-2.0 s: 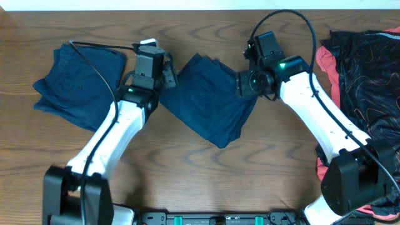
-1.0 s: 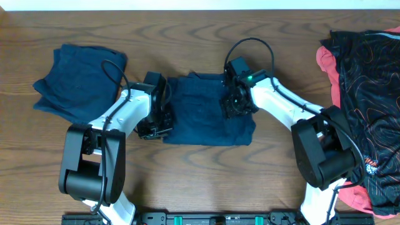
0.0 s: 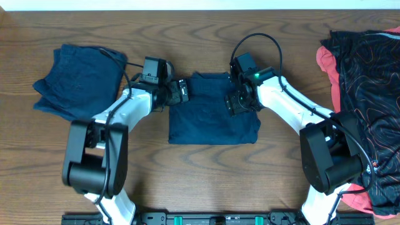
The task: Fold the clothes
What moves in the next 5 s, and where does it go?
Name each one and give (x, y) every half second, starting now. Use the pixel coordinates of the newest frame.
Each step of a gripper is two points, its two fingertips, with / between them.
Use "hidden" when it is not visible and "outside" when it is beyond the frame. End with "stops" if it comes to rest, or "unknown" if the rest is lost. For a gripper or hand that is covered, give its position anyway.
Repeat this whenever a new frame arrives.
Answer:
folded navy blue shorts: (213, 111) (219, 112) (173, 102) (128, 93) (82, 84) (80, 85) stops
robot's left gripper: (164, 99)/(188, 92) (193, 99)/(194, 98) (156, 68)/(157, 68) (56, 59)/(56, 58) (45, 94)/(51, 86) (23, 87)/(39, 60) (143, 81)/(171, 77) (134, 110)/(166, 110) (102, 132)/(139, 130) (100, 135)/(138, 133) (100, 135)/(138, 133)
robot's right gripper: (230, 110)/(251, 105) (231, 111)/(252, 106) (241, 102)/(264, 98) (247, 97)/(272, 94) (247, 98)/(272, 95) (246, 97)/(273, 93) (253, 78)/(282, 83) (289, 81)/(320, 89) (300, 114)/(336, 117) (296, 150)/(330, 155) (296, 148)/(331, 151)

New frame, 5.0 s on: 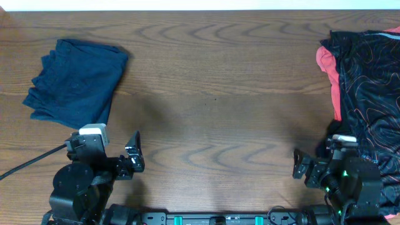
robot's left gripper: (100, 135)/(138, 133) (100, 135)/(138, 133) (100, 135)/(138, 133) (100, 135)/(138, 133) (100, 135)/(138, 133) (95, 147)/(131, 142) (100, 132)/(132, 125) (109, 128)/(141, 126) stops
robot's right gripper: (296, 148)/(331, 151) (296, 125)/(333, 122) (289, 127)/(324, 123) stops

